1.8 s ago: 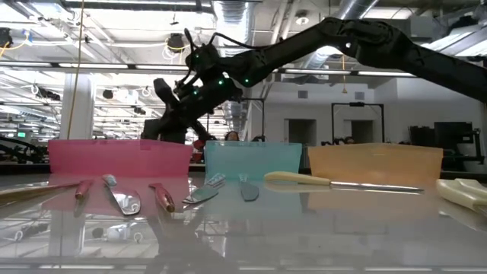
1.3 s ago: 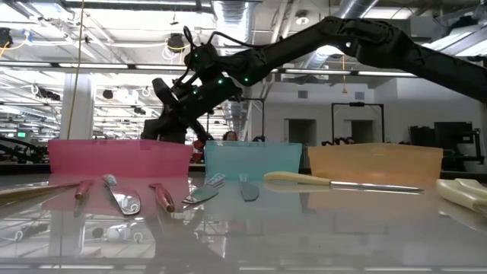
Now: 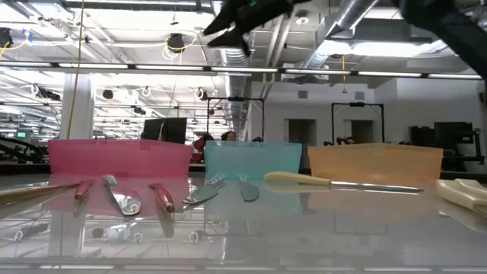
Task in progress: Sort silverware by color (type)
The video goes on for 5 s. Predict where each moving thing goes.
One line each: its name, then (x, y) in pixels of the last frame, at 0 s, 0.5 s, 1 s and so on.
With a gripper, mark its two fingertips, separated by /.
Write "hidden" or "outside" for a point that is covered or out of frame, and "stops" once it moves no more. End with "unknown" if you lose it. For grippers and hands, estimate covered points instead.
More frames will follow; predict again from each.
robot's left gripper: outside outside outside outside outside (11, 73)/outside (55, 111)/(6, 106) (52, 139)/(2, 139) (35, 137)/outside (44, 160)/outside (15, 206)/outside
robot's right gripper: (203, 34)/(207, 44) (253, 1)/(256, 14) outside/(297, 4) outside outside outside outside outside outside outside outside

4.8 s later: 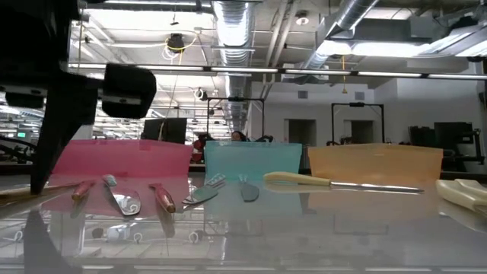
wooden knife: (24, 193) (16, 196) (11, 177) (80, 73) (134, 12) hidden hidden hidden hidden (181, 46) (161, 63)
robot's left gripper: (22, 196)/outside outside outside (107, 42)/(107, 42) outside outside outside outside outside outside outside
robot's right gripper: outside outside outside outside outside outside outside outside outside (188, 14)/(188, 14) (157, 58)/(157, 58)

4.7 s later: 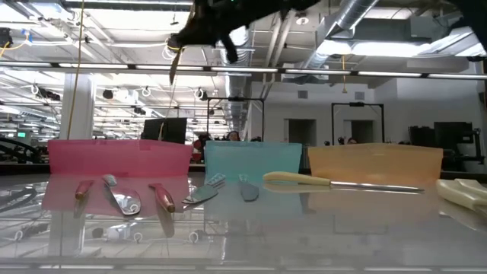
wooden knife: (181, 46) (147, 75) (153, 94) (151, 119) (151, 120) (151, 121) hidden hidden hidden hidden hidden
robot's right gripper: (177, 40)/(177, 41) (145, 67)/(145, 67) (144, 106)/(144, 106) (144, 129)/(145, 129) (146, 131)/(147, 132) (144, 128)/(146, 130) (144, 128)/(147, 131) (142, 126)/(148, 132) (138, 123)/(144, 129) (121, 112)/(127, 120) (112, 70)/(115, 80)

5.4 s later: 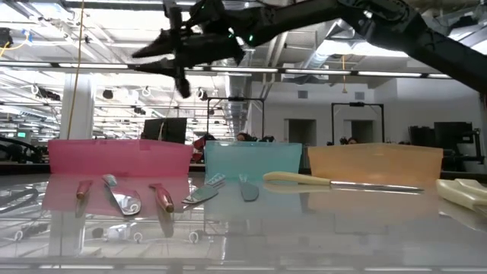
small silver fork: (248, 189) (248, 189) (248, 189) (248, 189) (248, 189) (248, 189) (248, 189) (245, 189) (249, 189) (269, 189) (273, 180)
robot's right gripper: (134, 56)/(136, 66) (225, 108)/(231, 114) (237, 106)/(244, 112) (277, 55)/(282, 62) (319, 71)/(329, 73) (258, 123)/(271, 127) (229, 159)/(260, 165) (222, 180)/(254, 187) (241, 186)/(260, 190) (263, 187)/(273, 188) (269, 185)/(269, 185)

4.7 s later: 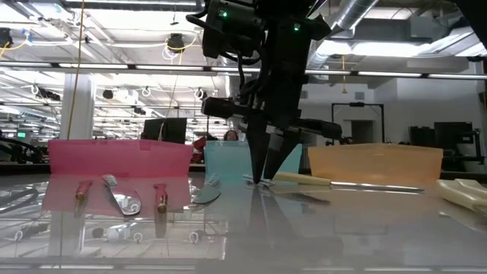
small silver fork: (280, 189) (269, 175) (254, 152) (223, 94) (215, 62) (225, 63) (234, 88) (236, 114) hidden hidden hidden
robot's right gripper: (268, 188)/(275, 189) (263, 178)/(264, 178) (243, 152)/(243, 152) (207, 93)/(207, 93) (197, 49)/(197, 49) (215, 59)/(215, 59) (229, 79)/(229, 79) (220, 107)/(220, 107) (222, 126)/(222, 126) (225, 137)/(226, 137) (229, 147)/(230, 148)

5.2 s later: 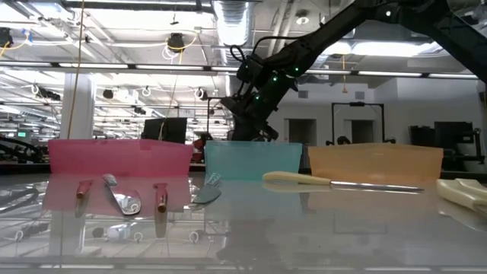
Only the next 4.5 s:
robot's right gripper: (230, 148)/(231, 149) (229, 148)/(232, 149) (229, 148)/(232, 149) (229, 147)/(235, 151) (220, 127)/(228, 134) (226, 71)/(232, 79) (276, 50)/(283, 56) (319, 25)/(328, 31) (351, 80)/(360, 86) (293, 143)/(301, 146)

